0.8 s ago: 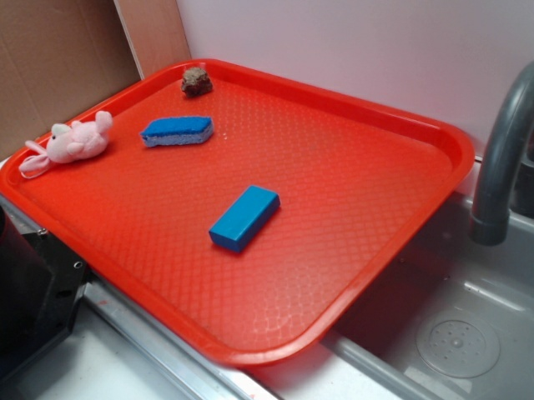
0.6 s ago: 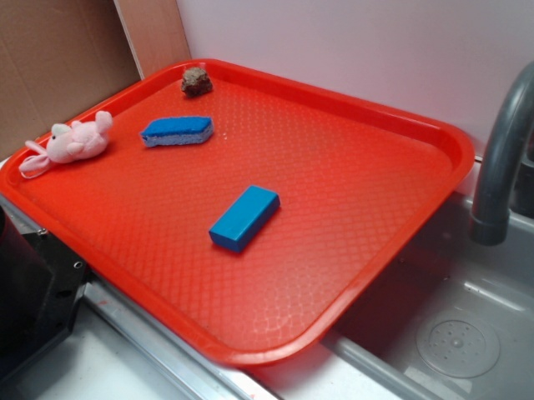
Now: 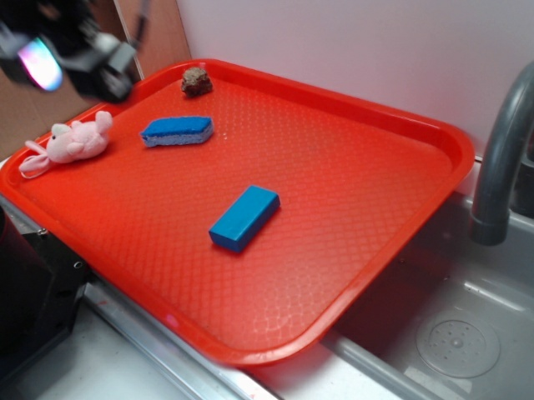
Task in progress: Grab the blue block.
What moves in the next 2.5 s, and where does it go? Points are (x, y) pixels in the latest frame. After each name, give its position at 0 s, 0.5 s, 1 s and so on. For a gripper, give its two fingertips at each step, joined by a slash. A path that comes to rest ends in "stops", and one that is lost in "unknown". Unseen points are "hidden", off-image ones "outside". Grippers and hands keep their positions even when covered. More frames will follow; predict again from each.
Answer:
blue block: (244, 218) (246, 219) (251, 220) (223, 198) (101, 88) (57, 13)
robot's right gripper: (51, 78)/(108, 88) (169, 182)/(229, 192) (225, 208)/(281, 227) (215, 205)/(257, 222) (107, 80)/(144, 88) outside

